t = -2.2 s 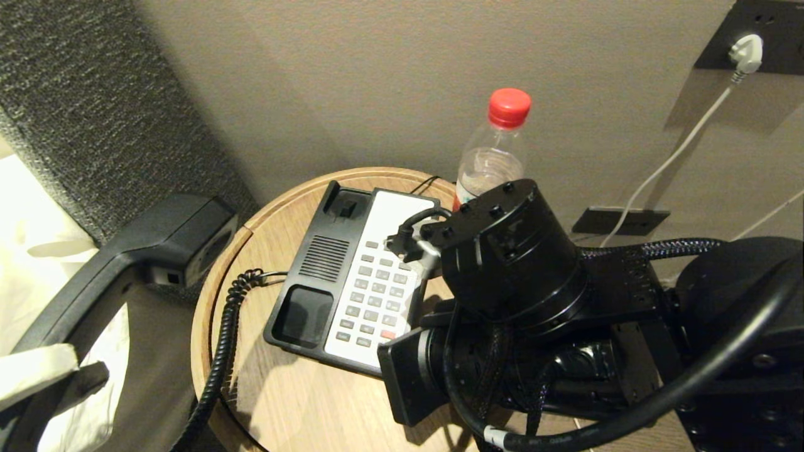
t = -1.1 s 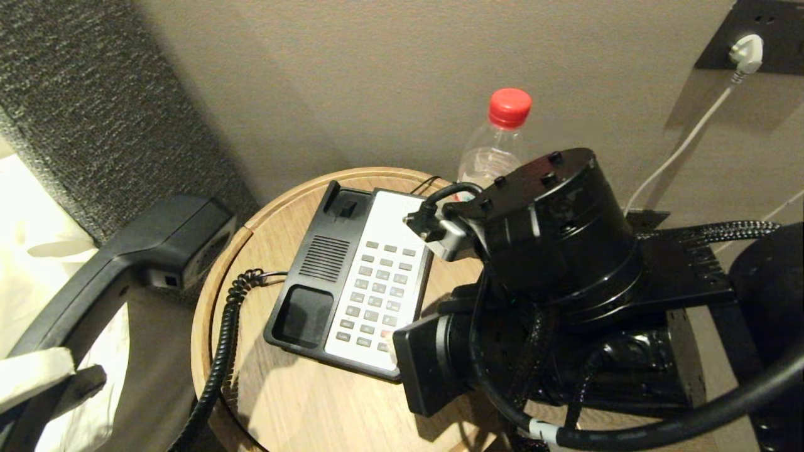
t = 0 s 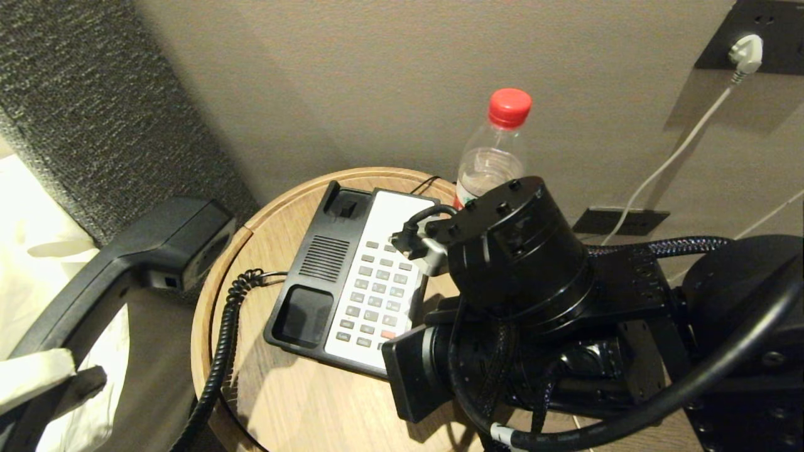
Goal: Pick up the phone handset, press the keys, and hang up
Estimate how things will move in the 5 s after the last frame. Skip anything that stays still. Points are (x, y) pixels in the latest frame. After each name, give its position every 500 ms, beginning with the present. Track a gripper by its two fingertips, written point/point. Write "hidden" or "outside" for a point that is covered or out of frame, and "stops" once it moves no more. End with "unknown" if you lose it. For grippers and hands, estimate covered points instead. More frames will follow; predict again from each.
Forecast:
black phone handset: (70, 355) (70, 355) (70, 356) (70, 357) (82, 362) (142, 343) (243, 291) (292, 247) (303, 239) (313, 250) (316, 259)
left gripper: (72, 362)/(103, 375) (72, 362)/(103, 375) (73, 363)/(104, 376) (73, 362)/(104, 376) (85, 370)/(113, 384) (154, 351)/(162, 356) (264, 290)/(252, 292) (311, 241)/(301, 247) (326, 235)/(316, 241) (334, 244)/(324, 251) (339, 258)/(327, 262)
right gripper: (382, 348)/(383, 342) (383, 350)/(384, 344) (382, 351)/(383, 345) (382, 345)/(383, 339) (398, 330)/(399, 324) (435, 308)/(436, 301) (484, 283)/(486, 275) (517, 267)/(520, 259) (537, 275)/(539, 267) (549, 286)/(551, 279) (553, 289)/(556, 282)

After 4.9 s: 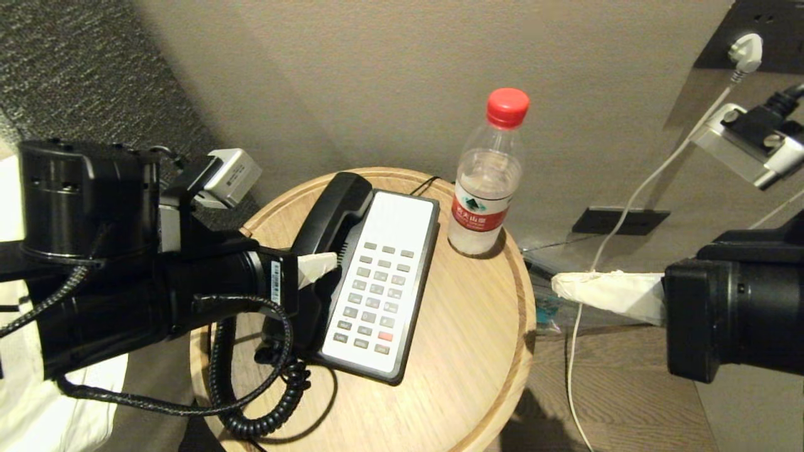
left gripper: (338, 260)/(327, 265) (341, 252)/(330, 256) (344, 242)/(330, 242) (331, 219)/(306, 217) (247, 232)/(213, 232) (154, 286)/(118, 280) (125, 311)/(88, 304) (130, 319)/(92, 312) (133, 326)/(96, 318) (137, 332)/(101, 324) (139, 333)/(102, 326)
right gripper: (551, 286)/(554, 279) (559, 297)/(561, 290) (563, 306)/(565, 299) (558, 315)/(560, 307) (511, 311)/(513, 303) (450, 318)/(451, 311) (398, 318)/(399, 312) (379, 326)/(381, 320) (378, 338)/(380, 332) stops

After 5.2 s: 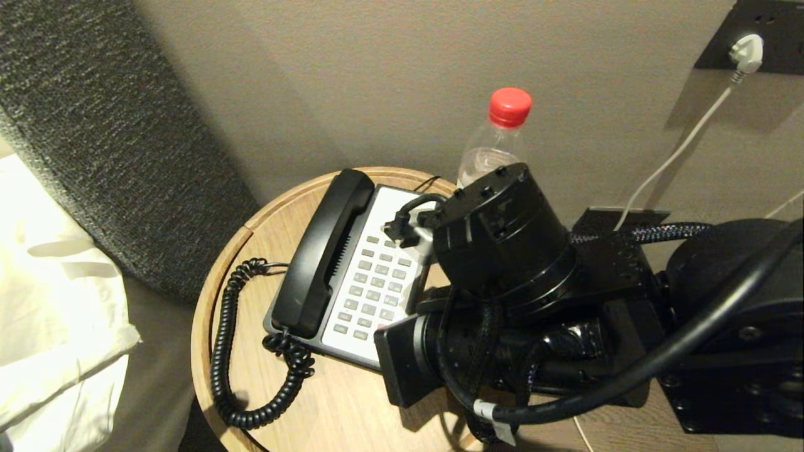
left gripper: (139, 334)/(103, 326) (142, 330)/(106, 323) (109, 304)/(73, 299) (46, 316)/(17, 308) (23, 359)/(2, 352) outside outside outside outside outside outside
right gripper: (379, 343)/(381, 336) (416, 314)/(417, 307) (461, 298)/(462, 290) (502, 295)/(505, 286) (538, 290)/(540, 281) (545, 305)/(548, 296) (553, 320)/(555, 311) (560, 331)/(562, 322) (573, 343)/(575, 335) (592, 365)/(595, 356) (621, 378)/(624, 370)

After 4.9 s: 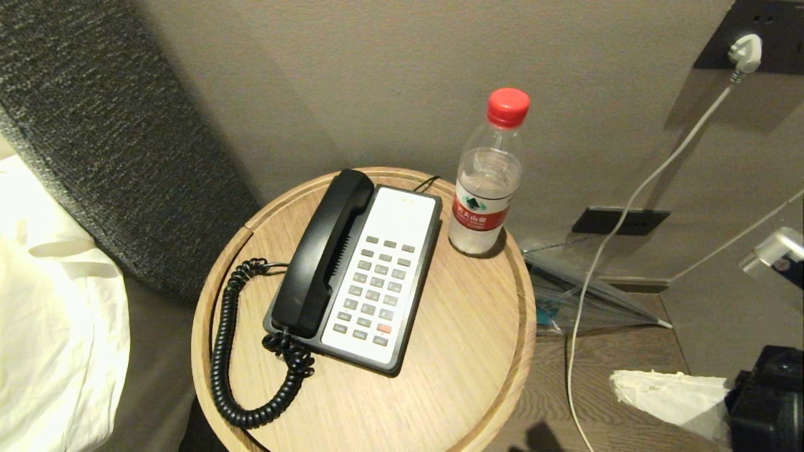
black phone handset: (320, 254) (320, 254) (320, 254) (320, 254) (320, 254) (320, 254) (320, 254) (320, 254) (320, 254) (327, 256) (337, 261)
right gripper: (612, 383)/(614, 374) (684, 349)/(686, 341) (755, 316)/(758, 308) outside outside outside outside outside outside outside outside

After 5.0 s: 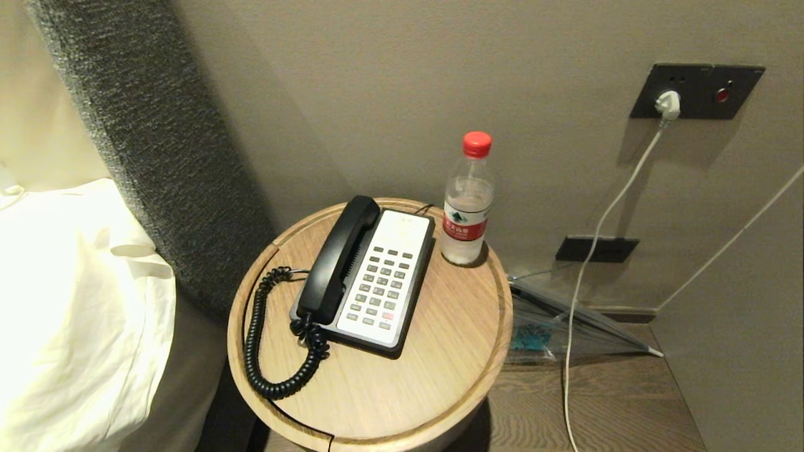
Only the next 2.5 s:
black phone handset: (337, 261) (345, 268) (349, 276) (352, 283) stops
telephone base with keypad: (366, 279) (371, 284) (373, 293) (375, 297) stops

